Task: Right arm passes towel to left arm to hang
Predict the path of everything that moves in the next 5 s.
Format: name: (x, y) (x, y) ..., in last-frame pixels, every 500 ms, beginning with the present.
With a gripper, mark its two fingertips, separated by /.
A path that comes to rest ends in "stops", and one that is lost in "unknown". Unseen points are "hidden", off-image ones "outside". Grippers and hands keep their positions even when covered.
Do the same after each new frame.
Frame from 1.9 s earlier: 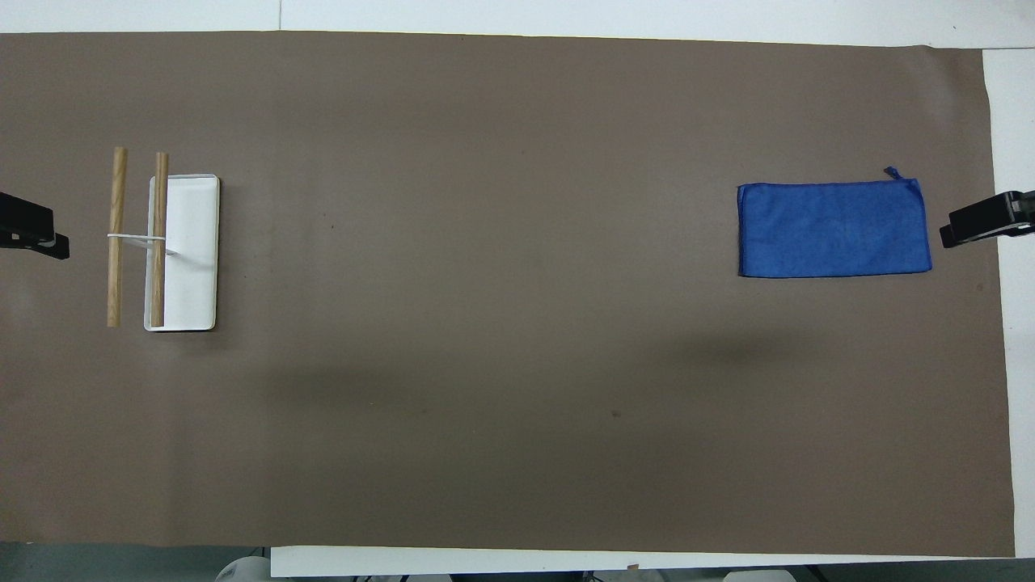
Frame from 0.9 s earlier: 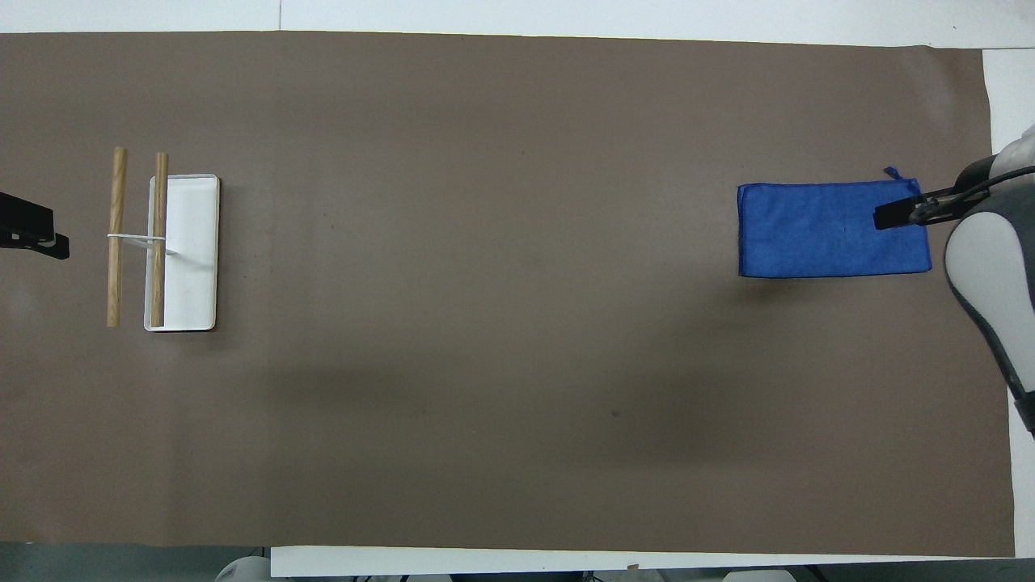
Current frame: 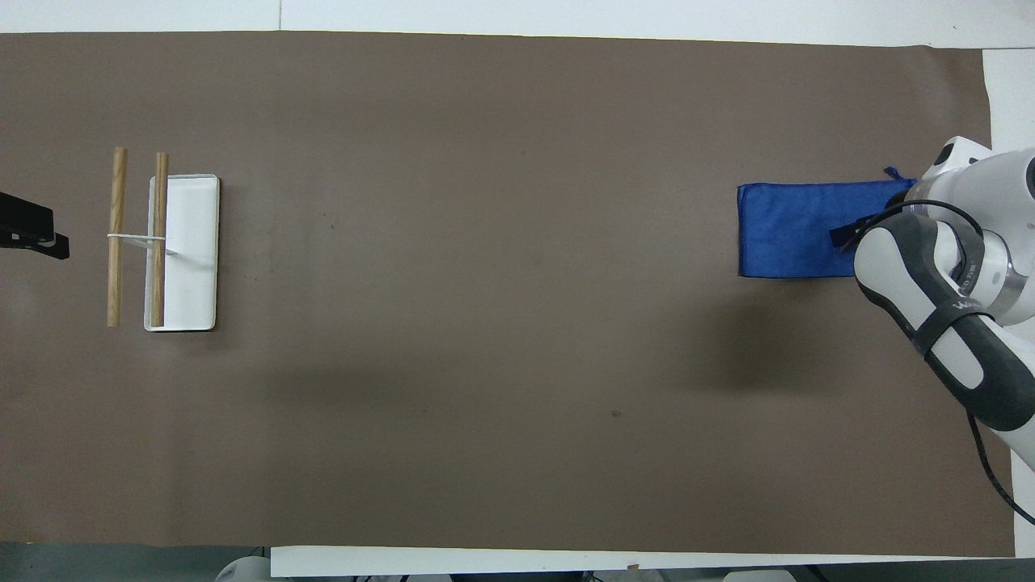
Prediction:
blue towel: (835, 230) (834, 230) (833, 231) (791, 239) (721, 260) (558, 267) (435, 268) (340, 267) (324, 275) stops
robot's left gripper: (57, 247)/outside (57, 247)/outside (57, 247)/outside (57, 247)/outside (57, 247)/outside (70, 228)/outside (162, 197)/(144, 277) (236, 230)/(236, 309) (264, 221)/(272, 298) (291, 226)/(299, 287) (303, 242)/(305, 259)
robot's right gripper: (886, 221)/(834, 236) (874, 226)/(827, 240) (852, 231)/(846, 233) (825, 238)/(819, 239) (744, 246)/(737, 245) (575, 251)/(568, 246) (451, 242)/(446, 234) (363, 246)/(360, 237) (344, 256)/(341, 247) stops

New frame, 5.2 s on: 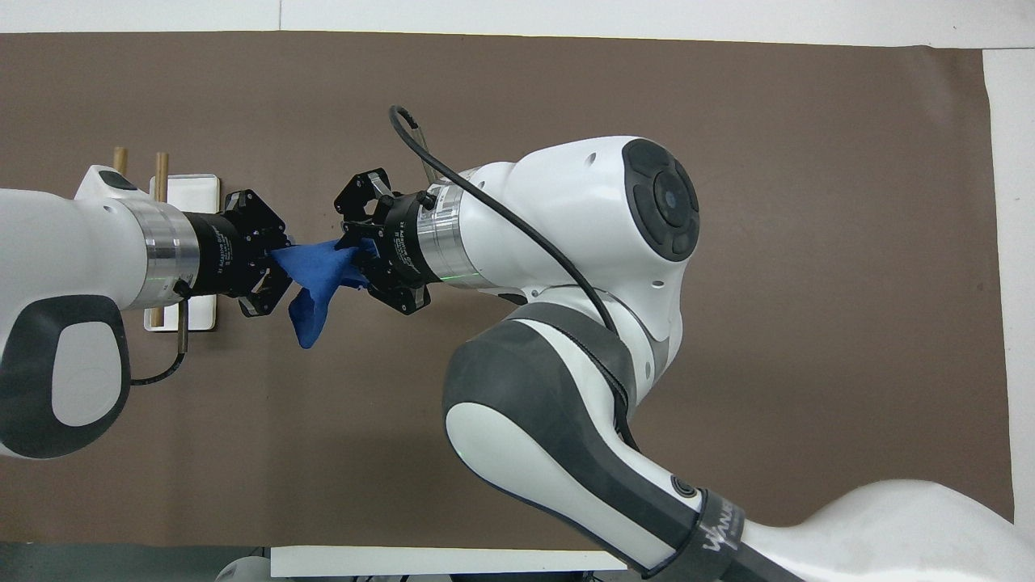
blue towel: (319, 278) (325, 278) (316, 273) (269, 255) (202, 227) (159, 207) (113, 201) (114, 210) (131, 224) (136, 230) (157, 235)
robot's left gripper: (304, 249)/(304, 251) (304, 249)/(305, 251) (299, 245)/(299, 247) (218, 210)/(218, 212) (148, 197)/(148, 199) (97, 168)/(98, 170) (19, 154)/(19, 156) (20, 171)/(20, 173) (44, 206)/(44, 210) (30, 211)/(27, 232) outside
robot's right gripper: (344, 256)/(340, 246) (345, 258)/(340, 244) (384, 267)/(347, 198) (555, 201)/(490, 164) (798, 182)/(727, 178) (989, 217)/(902, 221) (1027, 230)/(940, 234) (1021, 233)/(935, 237) stops

